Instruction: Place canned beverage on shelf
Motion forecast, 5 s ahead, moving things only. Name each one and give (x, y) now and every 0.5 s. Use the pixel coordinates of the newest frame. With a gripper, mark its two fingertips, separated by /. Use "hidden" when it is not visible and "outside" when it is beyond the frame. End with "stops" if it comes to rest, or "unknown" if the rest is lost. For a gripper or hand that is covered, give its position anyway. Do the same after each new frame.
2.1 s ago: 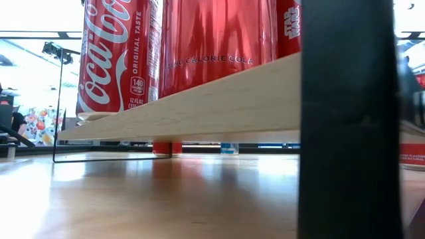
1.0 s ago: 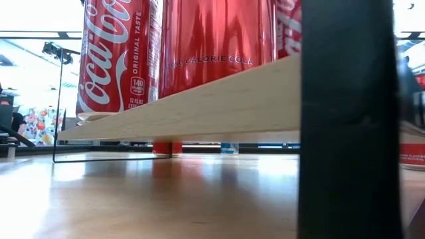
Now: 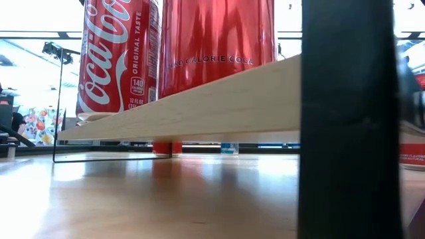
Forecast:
robot's left gripper: outside outside outside outside outside outside (139, 1)/outside (138, 30)/(139, 22) (136, 61)/(140, 58) (143, 97)/(148, 91) (140, 115)/(146, 110)
robot's right gripper: (243, 21)/(222, 35) (217, 16)/(201, 33) (207, 6)/(196, 29) outside/(197, 9) outside outside (257, 15)/(259, 16) (220, 70)/(223, 64) (206, 85)/(210, 83) (212, 86)/(215, 84) (222, 91)/(224, 89)

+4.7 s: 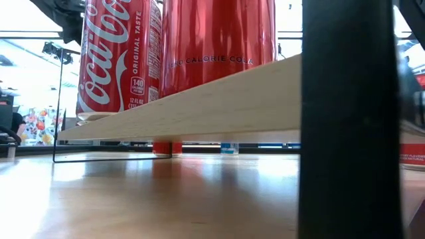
red soda can: (167, 131) (167, 131) (167, 131) (175, 131) (181, 131) (185, 131) (189, 131) (189, 131) (189, 131) (191, 131) (196, 131)
wooden shelf with black frame: (249, 100) (249, 100) (249, 100) (249, 100) (249, 100) (249, 100) (249, 100) (249, 100) (250, 100) (247, 102) (242, 107)
robot's left gripper: (143, 102)/(148, 96) (140, 125)/(145, 120) (146, 134)/(151, 128) (158, 142)/(163, 136) (167, 141)/(171, 135) (166, 138)/(168, 131) (170, 134)/(173, 129) (168, 122)/(169, 117) (175, 119)/(177, 114) (181, 123)/(183, 118) (181, 119)/(183, 115)
robot's right gripper: (219, 89)/(221, 86) (222, 93)/(225, 90) (223, 92)/(224, 91) (225, 92)/(226, 91) (209, 94)/(213, 94) (198, 97)/(203, 99) (207, 105)/(213, 105) (194, 101)/(203, 102) (188, 99)/(199, 102) (183, 101)/(195, 105) (188, 106)/(198, 109)

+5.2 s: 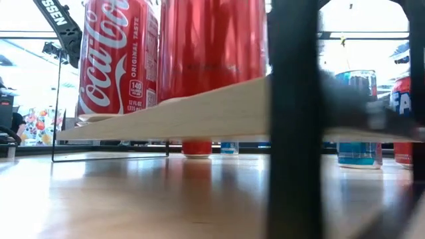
red soda can: (197, 131) (205, 122) hidden hidden hidden (315, 31) (309, 34) (302, 37) (294, 41) (280, 44) (281, 44)
wooden shelf with black frame: (240, 109) (232, 115) (235, 113) stops
Coca-Cola Zero Sugar can: (212, 33) (204, 40) (207, 38) (210, 35) (210, 35) (210, 35) (210, 35) (210, 35) (210, 35) (204, 34) (203, 34)
robot's left gripper: (176, 116)/(178, 112) (171, 114)/(174, 112) (166, 118)/(169, 119) (146, 101)/(153, 107) (133, 72)/(142, 74) (144, 26)/(145, 17) (137, 0)/outside (136, 1)/outside (137, 5)/outside stops
robot's right gripper: (190, 106)/(200, 109) (201, 86)/(210, 89) (211, 59)/(219, 65) (226, 32)/(231, 45) outside/(245, 27) outside/(271, 8) outside outside outside/(271, 3) outside/(255, 17) outside/(258, 17)

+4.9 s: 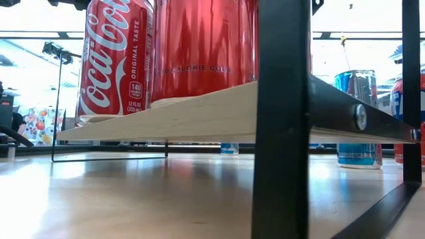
robot's left gripper: (137, 5)/outside (137, 5)/outside (137, 5)/outside (137, 5)/outside (137, 5)/outside (137, 5)/outside (137, 6)/outside (136, 10)/outside (134, 3)/outside (137, 14)/(133, 0) (139, 18)/(134, 4)
robot's right gripper: outside/(257, 17) outside/(258, 26) outside/(247, 8) outside/(251, 24) outside/(250, 27) outside/(248, 19) outside outside (273, 12)/(270, 29) (238, 43)/(246, 48) (216, 42)/(228, 43)

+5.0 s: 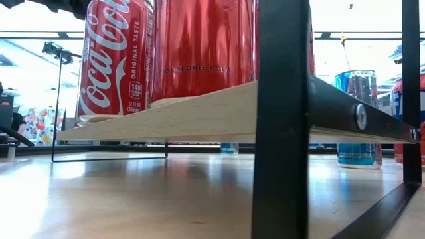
red strawberry Fanta can: (420, 121) (420, 121) (420, 121) (420, 121) (420, 121) (420, 121) (420, 121) (420, 121) (420, 121) (416, 121) (388, 104)
robot's left gripper: (139, 18)/(134, 4) (145, 20)/(142, 6) outside (143, 3)/outside (143, 0)/outside outside stops
robot's right gripper: (216, 42)/(228, 43) (227, 54)/(241, 49) (233, 36)/(245, 37) (234, 40)/(244, 41) (250, 13)/(255, 21) (348, 4)/(337, 27) (415, 50)/(398, 59) outside/(416, 74) outside outside/(424, 119) (390, 102)/(391, 105)

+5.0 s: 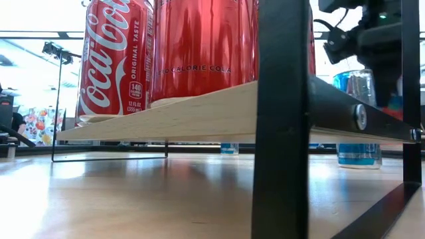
red strawberry Fanta can: (388, 104) (347, 82) (316, 67) hidden hidden hidden hidden hidden hidden hidden hidden
robot's left gripper: outside outside outside outside (123, 3)/outside (122, 9)/outside (150, 17)/(150, 8) (182, 26)/(188, 17) (189, 47)/(195, 37) (188, 47)/(193, 39) (179, 47)/(186, 43)
robot's right gripper: (390, 102)/(391, 105) (338, 74)/(345, 80) (306, 65)/(312, 72) (262, 53)/(269, 58) (223, 48)/(233, 57) (191, 53)/(200, 62) (201, 33)/(208, 46) (203, 18)/(207, 34) (195, 12)/(200, 29) (192, 4)/(197, 24) outside

